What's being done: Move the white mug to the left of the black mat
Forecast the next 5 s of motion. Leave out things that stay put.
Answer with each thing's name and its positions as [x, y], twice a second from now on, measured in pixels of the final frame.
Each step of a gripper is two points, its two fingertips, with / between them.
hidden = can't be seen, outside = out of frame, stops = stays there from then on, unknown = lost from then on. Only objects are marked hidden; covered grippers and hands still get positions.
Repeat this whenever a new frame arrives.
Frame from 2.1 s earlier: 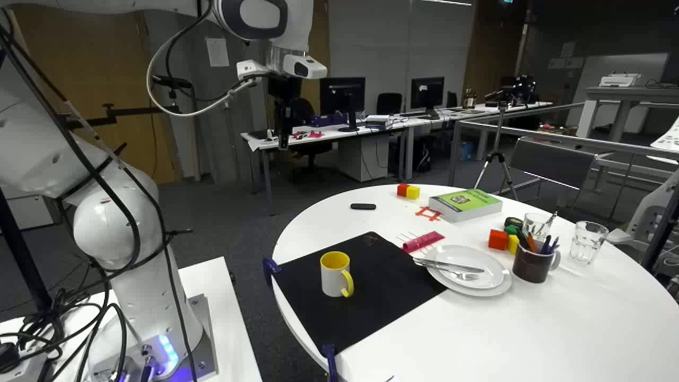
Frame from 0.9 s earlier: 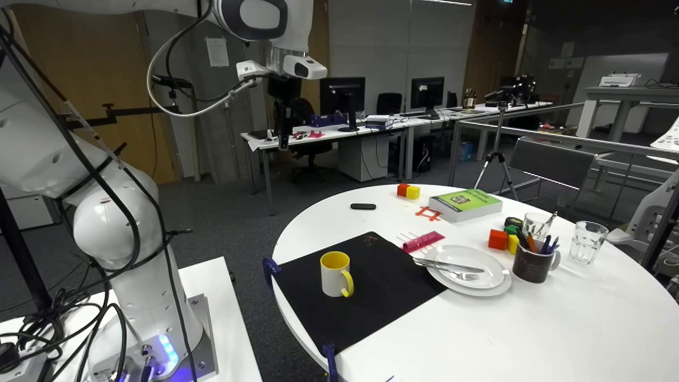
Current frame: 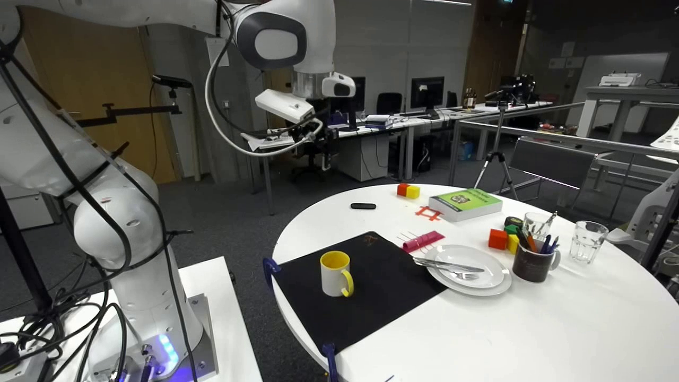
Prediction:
gripper: [326, 169]/[302, 156] [340, 188]/[307, 178] [340, 198]/[303, 193] [340, 198]/[303, 193] [336, 201]/[300, 204] [337, 214]/[307, 224] [344, 223]/[323, 242] [344, 228]/[322, 246] [349, 229]/[327, 248] [348, 243]/[325, 261] [343, 254]/[319, 270]

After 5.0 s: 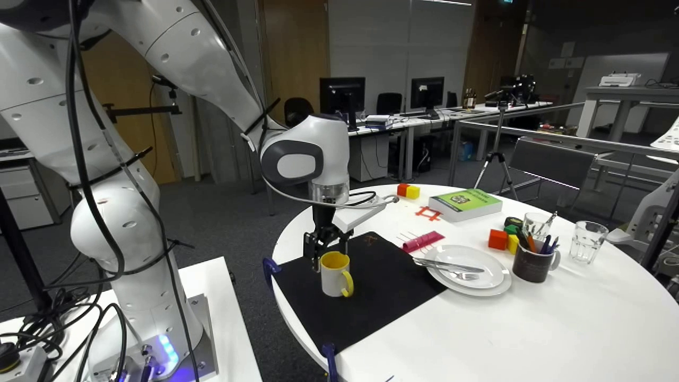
white mug with yellow handle: [336, 275] [336, 275] [336, 275] [336, 275] [336, 275] [336, 275] [337, 273] [337, 271] [337, 268] [337, 258] [336, 247]
gripper: [343, 254]/[319, 270] [343, 254]/[319, 270] [339, 262]/[316, 279] [352, 268]/[330, 286] [355, 270]/[336, 286] [352, 282]/[344, 289] [349, 286]/[347, 287] [351, 281]/[349, 283] [352, 275]/[351, 277] [348, 270]/[346, 271] [350, 256]/[348, 258]

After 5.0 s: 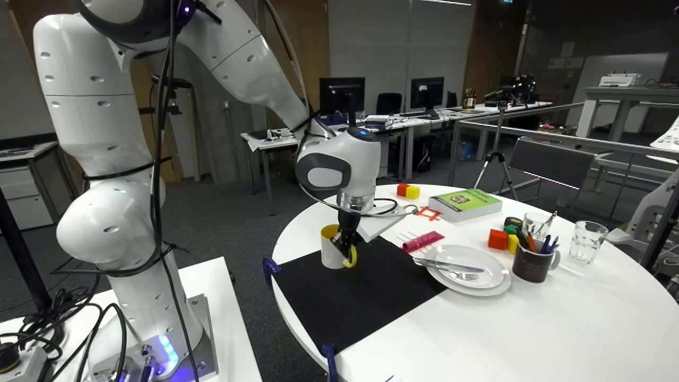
white mug with yellow handle: [336, 247] [334, 231] [332, 217] [331, 209] [331, 209] [332, 211] [333, 213] [339, 212] [345, 210] [352, 211] [352, 213]
gripper: [350, 256]/[348, 258] [347, 239]/[345, 240] [339, 223]/[336, 224] [333, 217]/[331, 217] [335, 216]/[332, 216] [335, 216]/[333, 216] [333, 222]/[331, 222] [336, 219]/[334, 219] [340, 216]/[339, 216] stops

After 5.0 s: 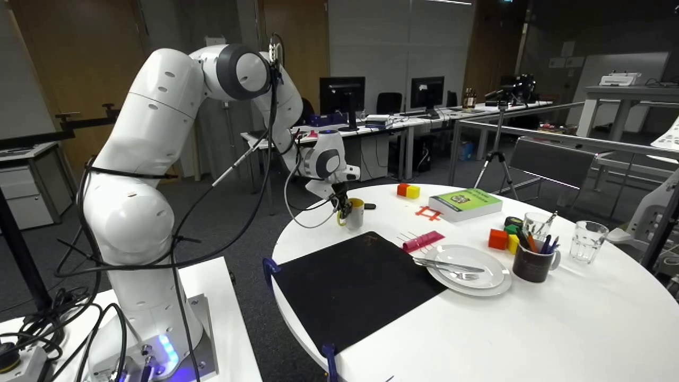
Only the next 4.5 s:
gripper: [344, 218]/[343, 218] [343, 221]/[341, 220] [347, 218]/[338, 213] [351, 208]/[338, 201] [356, 196]/[343, 190] [358, 190]/[344, 182] [351, 198]/[338, 187] [347, 202]/[334, 189] [341, 203]/[327, 188] [342, 204]/[328, 188]

